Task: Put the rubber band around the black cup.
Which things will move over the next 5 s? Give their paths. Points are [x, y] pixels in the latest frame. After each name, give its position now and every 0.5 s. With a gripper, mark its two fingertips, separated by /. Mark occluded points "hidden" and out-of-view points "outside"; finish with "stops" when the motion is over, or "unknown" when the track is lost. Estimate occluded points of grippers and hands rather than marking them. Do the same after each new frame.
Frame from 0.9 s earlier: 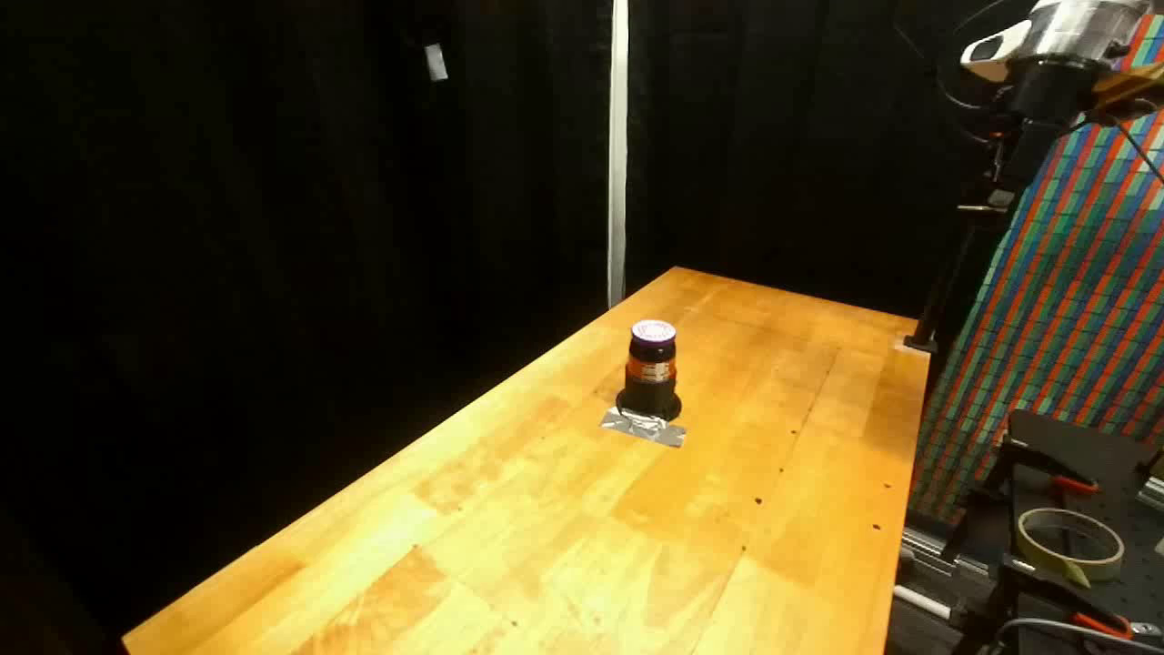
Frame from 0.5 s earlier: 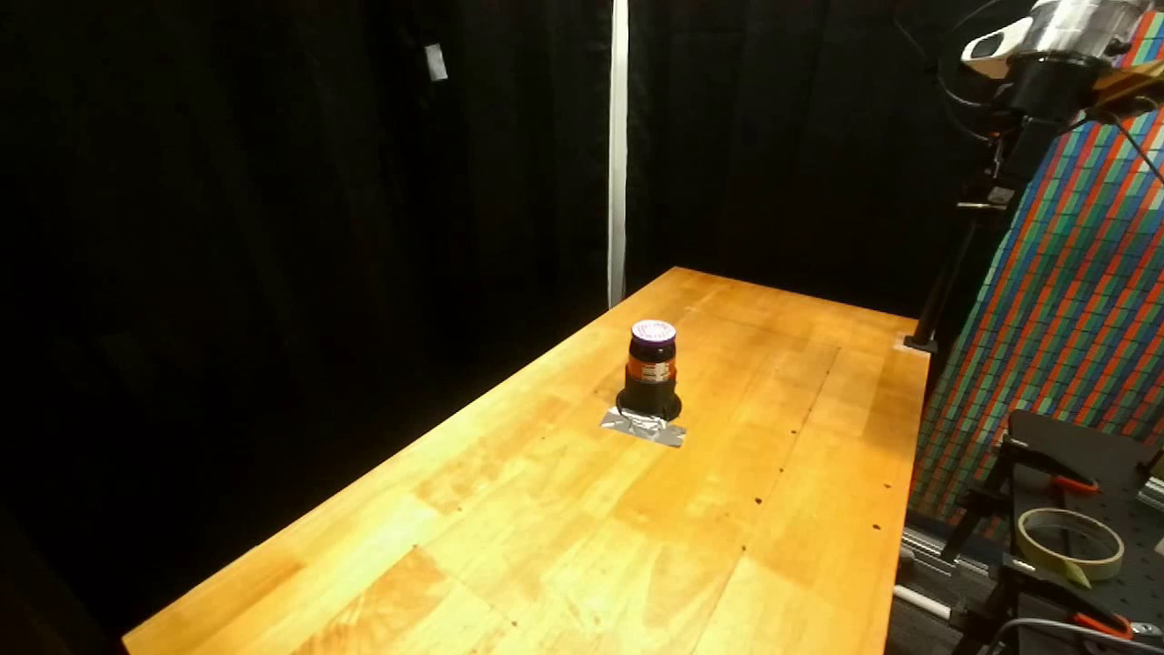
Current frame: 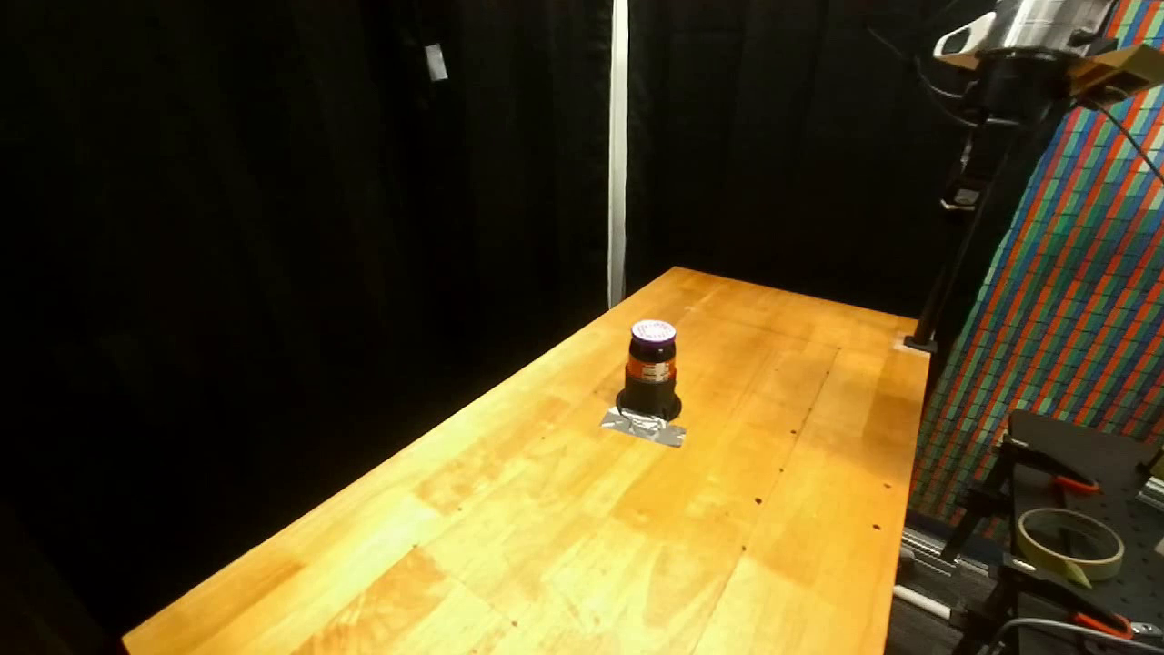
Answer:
rubber band: [964, 198] [858, 217] [755, 244] [676, 275] [633, 309] [639, 328] [644, 333] [644, 328] [652, 332] [657, 335] [661, 338]
gripper: [944, 222]/[952, 227] [867, 218]/[845, 237] [767, 244]/[741, 265] [689, 266]/[661, 288] [650, 300]/[623, 324] [658, 321]/[631, 344] [664, 330]/[637, 351] [662, 326]/[634, 345] [673, 336]/[645, 355] [667, 341]/[637, 360] [677, 341]/[647, 361]

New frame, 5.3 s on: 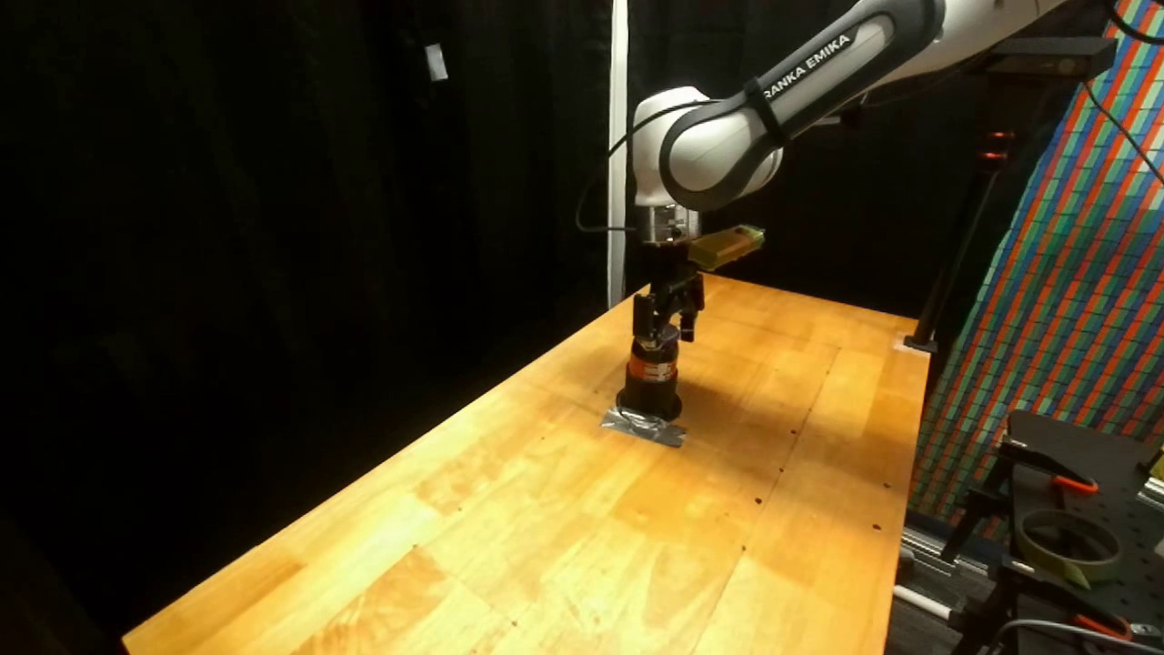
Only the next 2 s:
gripper: [687, 340]/[657, 360] [700, 347]/[670, 366] [682, 353]/[669, 362] [682, 327]/[682, 327] [682, 327]/[682, 327]

